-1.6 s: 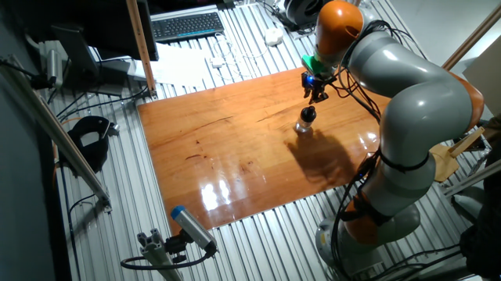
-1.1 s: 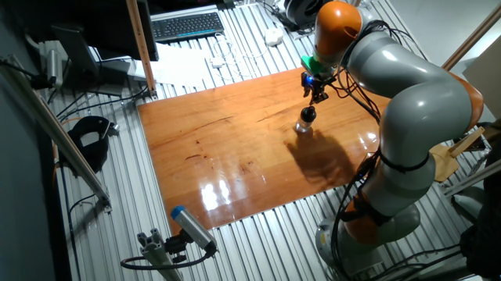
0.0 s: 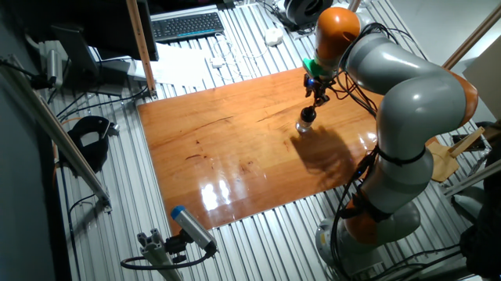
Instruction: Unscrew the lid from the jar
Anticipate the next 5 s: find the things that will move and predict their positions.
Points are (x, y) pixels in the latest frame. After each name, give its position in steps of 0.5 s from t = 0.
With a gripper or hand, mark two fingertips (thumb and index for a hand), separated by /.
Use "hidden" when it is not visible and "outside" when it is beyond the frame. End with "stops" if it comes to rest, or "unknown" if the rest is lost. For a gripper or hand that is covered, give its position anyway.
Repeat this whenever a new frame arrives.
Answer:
black two-finger gripper: (306, 97)/(315, 107) (307, 98)/(315, 108) (308, 99)/(315, 110) (307, 101)/(313, 112) (306, 103)/(312, 115) (305, 105)/(311, 117) (305, 106)/(310, 118) stops

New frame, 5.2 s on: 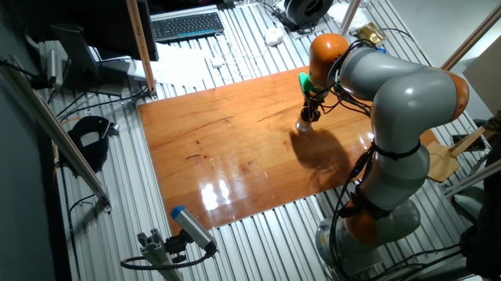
human hand: outside outside outside outside outside outside outside outside outside (431, 132)/(427, 126) (407, 130)/(402, 121)

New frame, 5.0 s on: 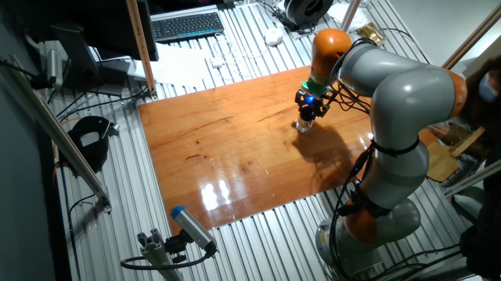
human hand: (407, 130)/(402, 121) (338, 128)/(331, 118) (302, 131)/(298, 121) (300, 130)/(297, 122) (300, 130)/(297, 122) (300, 130)/(297, 122) (300, 130)/(297, 122) (300, 130)/(297, 122) (300, 130)/(297, 122) (314, 127)/(310, 118) outside

